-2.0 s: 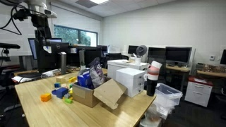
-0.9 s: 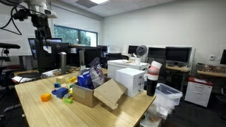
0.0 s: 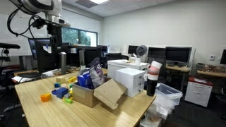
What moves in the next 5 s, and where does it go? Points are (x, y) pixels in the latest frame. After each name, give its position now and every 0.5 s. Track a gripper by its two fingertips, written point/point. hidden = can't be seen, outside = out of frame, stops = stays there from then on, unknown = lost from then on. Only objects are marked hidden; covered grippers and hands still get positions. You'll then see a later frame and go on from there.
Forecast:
gripper: (58, 53)/(54, 53) (65, 57)/(62, 56) (72, 61)/(69, 60) (75, 62)/(72, 60) (75, 62)/(72, 60) (75, 62)/(72, 60) (75, 62)/(72, 60) (80, 63)/(77, 61) (89, 66)/(86, 64) (97, 67)/(94, 65) (94, 66)/(92, 64)

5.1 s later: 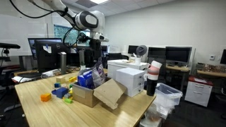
open cardboard box: (97, 92) (97, 92) (97, 92) (97, 92) (97, 92) (95, 91) (83, 92) (74, 91) (71, 90) stops
blue Oreo package: (87, 81) (87, 81) (87, 81) (87, 81) (86, 81) (84, 80) (71, 80) (64, 78) (65, 78) (67, 78) (67, 79)
purple snack bag: (99, 75) (99, 75) (99, 75) (99, 75) (98, 75) (96, 74) (83, 73) (75, 72) (72, 72) stops
large blue toy block: (61, 92) (61, 92) (61, 92) (61, 92) (61, 92) (60, 92) (49, 89) (45, 88) stops
lime green toy block: (68, 101) (68, 101) (68, 101) (68, 101) (68, 101) (68, 101) (64, 102) (55, 103) hidden hidden hidden
grey toy block: (68, 96) (68, 96) (68, 96) (68, 96) (68, 96) (67, 96) (54, 94) (46, 92) stops
gripper: (94, 66)/(91, 64) (90, 66)/(87, 65) (90, 69)/(87, 67) (95, 69)/(92, 67) (93, 71)/(90, 70) (87, 73)/(86, 72) (77, 72)/(77, 71) (71, 69)/(71, 69) (62, 59)/(62, 59) (88, 54)/(88, 54) (100, 53)/(100, 54)

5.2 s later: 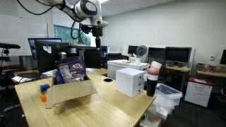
gripper: (99, 53)/(99, 54) (95, 52)/(94, 52) (90, 51)/(88, 52) (82, 53)/(81, 53) (75, 57)/(74, 57) (71, 62)/(71, 61) (69, 65)/(69, 64) (76, 69)/(76, 67) (81, 72)/(81, 69) (79, 71)/(79, 68) (71, 73)/(70, 70)

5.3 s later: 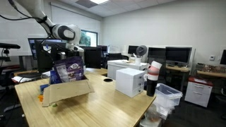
open cardboard box: (68, 90) (67, 89) (67, 89) (66, 90) (65, 90) (65, 90) (64, 89) (62, 89) stops
blue Oreo package: (63, 79) (64, 78) (63, 79) (63, 79) (63, 79) (62, 79) (62, 79) (62, 78) (63, 78) (64, 78) (68, 75)
gripper: (68, 73)/(67, 70) (70, 73)/(71, 71) (68, 73)/(69, 71) (71, 73)/(73, 71) (73, 73)/(74, 72) (66, 74)/(69, 72) (64, 75)/(67, 73) (63, 76)/(66, 74) (64, 76)/(66, 75) (66, 75)/(66, 75) (70, 73)/(70, 72)

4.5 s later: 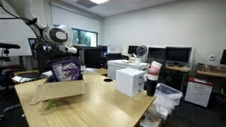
open cardboard box: (61, 89) (62, 89) (66, 88) (69, 88) stops
blue Oreo package: (64, 78) (67, 75) (72, 69) (74, 63) (76, 59) (73, 56) (67, 58) (61, 61) (55, 63) (46, 66) (40, 68)
purple snack bag: (66, 71) (68, 71) (72, 70) (74, 70) stops
gripper: (66, 75)/(66, 75) (69, 73)/(70, 73) (74, 68)/(74, 67) (76, 62)/(76, 62) (76, 56)/(76, 56) (73, 54)/(73, 54) (69, 56)/(69, 56) (64, 58)/(64, 58) (55, 60)/(55, 60) (46, 63)/(46, 63) (40, 65)/(40, 65)

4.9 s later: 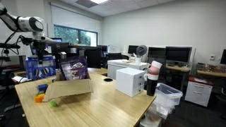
blue Oreo package: (41, 67) (35, 69) (35, 71) (36, 73) (40, 75) (43, 76) (46, 76) stops
gripper: (41, 65)/(41, 65) (36, 66)/(36, 66) (35, 69)/(35, 69) (36, 71)/(36, 71) (40, 73)/(40, 72) (44, 73)/(44, 73) (46, 73)/(46, 72) (47, 72)/(46, 70) (50, 66)/(49, 64) (64, 57)/(63, 56) (78, 53)/(77, 52)

